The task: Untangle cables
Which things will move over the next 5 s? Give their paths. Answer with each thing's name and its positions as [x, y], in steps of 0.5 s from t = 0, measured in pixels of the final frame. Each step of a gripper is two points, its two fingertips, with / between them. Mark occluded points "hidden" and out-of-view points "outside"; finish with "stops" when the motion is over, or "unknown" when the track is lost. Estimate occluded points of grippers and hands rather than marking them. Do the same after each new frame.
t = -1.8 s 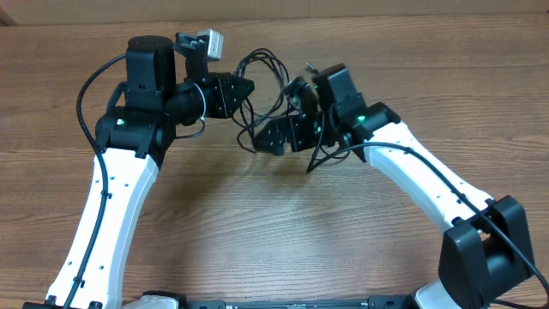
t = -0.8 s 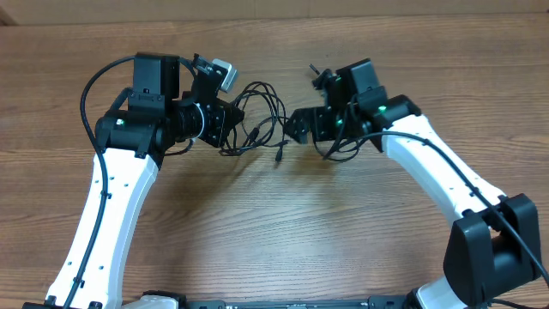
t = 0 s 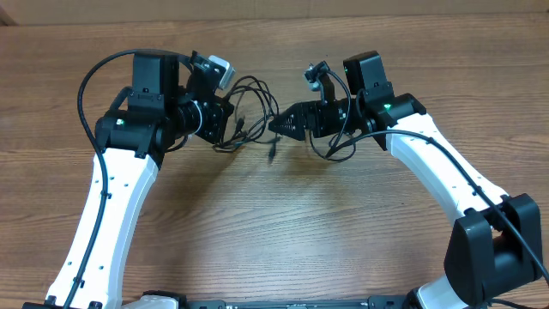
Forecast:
tangled black cables: [266, 120] [261, 113] [261, 112] [266, 111] [272, 110] [276, 110] [278, 110] [285, 103] [250, 122] [250, 113] [262, 108]
robot's left gripper: [232, 107]/[232, 108] [230, 101]/[230, 101] [233, 98]/[234, 98] [242, 98]/[243, 98] [254, 98]/[254, 99] [253, 98]/[253, 98] [243, 102]/[244, 102] [230, 105]/[230, 105] [186, 118]/[187, 118] [204, 100]/[205, 100] [222, 93]/[222, 93]
robot's right gripper: [273, 128]/[292, 123] [271, 116]/[288, 132] [274, 117]/[284, 132] [269, 119]/[279, 134] [273, 123]/[276, 129] [275, 125]/[275, 126] [272, 115]/[272, 115] [309, 81]/[309, 81] [401, 44]/[401, 44] [405, 42]/[402, 48] [322, 59]/[320, 91]

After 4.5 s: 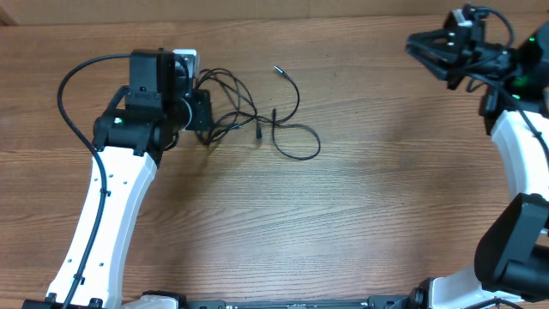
tangled black cables: [250, 113] [262, 108] [262, 108] [267, 111] [271, 112] [273, 107] [276, 102] [272, 110] [255, 126] [255, 116] [256, 112]
robot's left gripper: [204, 100]/[205, 100] [222, 93]/[222, 93] [223, 94]/[223, 94] [230, 96]/[230, 96] [236, 96]/[237, 96] [240, 97]/[241, 97] [226, 106]/[227, 106] [213, 117]/[213, 117] [215, 104]/[215, 104] [219, 90]/[220, 90] [220, 88]/[220, 88]
robot's right gripper: [405, 42]/[402, 48] [322, 59]/[320, 91] [263, 103]/[277, 128] [263, 109]/[273, 122] [268, 110]/[274, 117] [268, 113]/[268, 113] [301, 69]/[301, 69] [425, 26]/[425, 26] [454, 28]/[448, 37] [357, 35]/[348, 74] [282, 82]/[293, 120]

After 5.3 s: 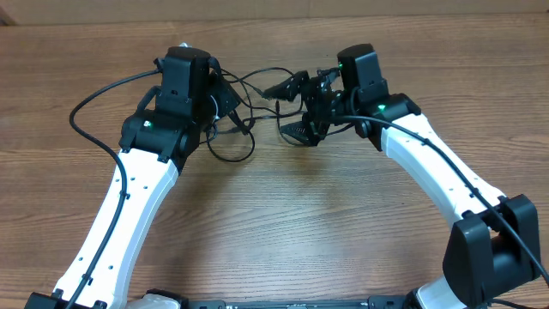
tangled black cables: [257, 113] [262, 116] [273, 112] [283, 108] [297, 112] [287, 124] [284, 127] [285, 126] [284, 122] stops
robot's left gripper: [225, 91]/[226, 91] [235, 94]/[235, 93] [244, 98]/[245, 98] [233, 113]/[233, 113] [226, 124]/[226, 124] [214, 122]/[215, 122] [218, 117]/[218, 117] [225, 109]/[226, 109] [228, 98]/[229, 98] stops
robot's right gripper: [267, 98]/[282, 127] [276, 103]/[290, 126] [284, 113]/[284, 113] [308, 69]/[308, 69] [409, 39]/[409, 39] [456, 38]/[454, 40] [439, 41]/[428, 68] [349, 82]/[361, 115] [291, 119]/[321, 132] [277, 127]/[313, 128] [268, 156]/[299, 146]

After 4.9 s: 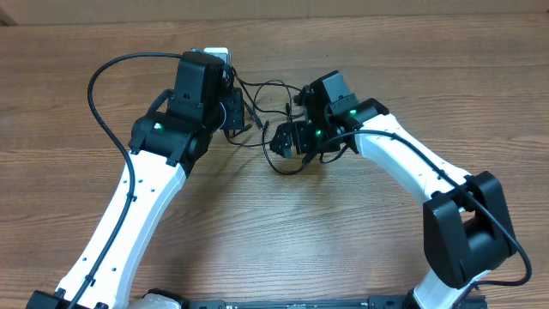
tangled black cables: [283, 121] [283, 121] [283, 121] [283, 121] [279, 117] [276, 116] [280, 122] [285, 131] [291, 132] [292, 129] [296, 131]
robot's left gripper: [229, 97]/[230, 97] [229, 97]/[230, 97] [230, 96]/[230, 96] [229, 97]/[230, 97] [227, 97]/[228, 97] [226, 99]/[227, 99] [226, 101]/[226, 101] [228, 102]/[228, 102] [239, 104]/[239, 104] [235, 99]/[236, 99] [241, 101]/[242, 101]
robot's right gripper: [273, 151]/[305, 144] [254, 163]/[281, 143] [261, 172]/[284, 153] [267, 168]/[275, 162] [281, 168]/[281, 168] [332, 115]/[334, 114] [333, 125]/[370, 115] [331, 125]/[367, 114] [326, 120]/[361, 109] stops

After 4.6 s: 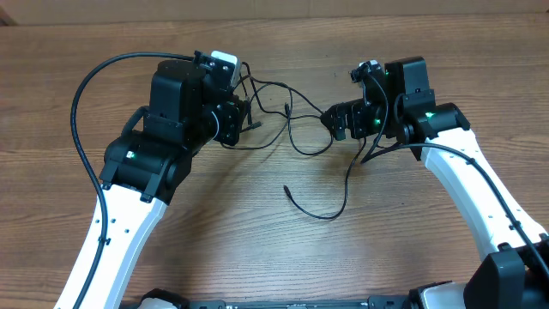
tangled black cables: [292, 129] [297, 131] [302, 134] [310, 144] [318, 154] [326, 165] [330, 172] [332, 175] [333, 176] [311, 136] [279, 126]
robot's left gripper: [237, 99]/[237, 99] [243, 101]/[243, 101] [259, 106]/[259, 106] [264, 106]/[265, 106] [273, 117]/[273, 117] [274, 122]/[274, 122] [280, 130]/[280, 130] [280, 136]/[280, 137] [264, 143]/[264, 144] [210, 134]/[210, 135] [184, 125]/[184, 126]
robot's right gripper: [325, 120]/[360, 109] [325, 121]/[360, 110] [326, 122]/[360, 110] [321, 128]/[353, 112] [314, 137]/[340, 115] [311, 144]/[332, 115] [303, 139]/[317, 105] [305, 114]/[305, 114] [318, 101]/[318, 101] [382, 69]/[382, 69] [447, 59]/[447, 59]

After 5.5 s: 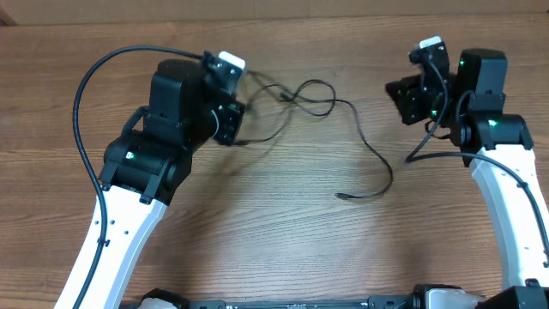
tangled black cables: [305, 118] [305, 101] [330, 86] [328, 94] [328, 98] [343, 88] [361, 72] [351, 62] [322, 62] [290, 63] [270, 64]
robot's left gripper: [235, 93]/[236, 93] [255, 58]/[255, 58] [284, 21]/[285, 21] [287, 18]/[288, 18] [287, 24]/[287, 24] [304, 15]/[304, 15] [286, 11]/[286, 11] outside outside outside outside
robot's right gripper: [387, 90]/[398, 86] [351, 103]/[377, 104] [353, 101]/[380, 104] [353, 101]/[381, 103] [328, 106]/[356, 103] [345, 108]/[385, 107] [447, 107]/[488, 126] [466, 107]/[505, 128] [479, 111]/[518, 134] [475, 109]/[513, 133] [433, 113]/[466, 119]

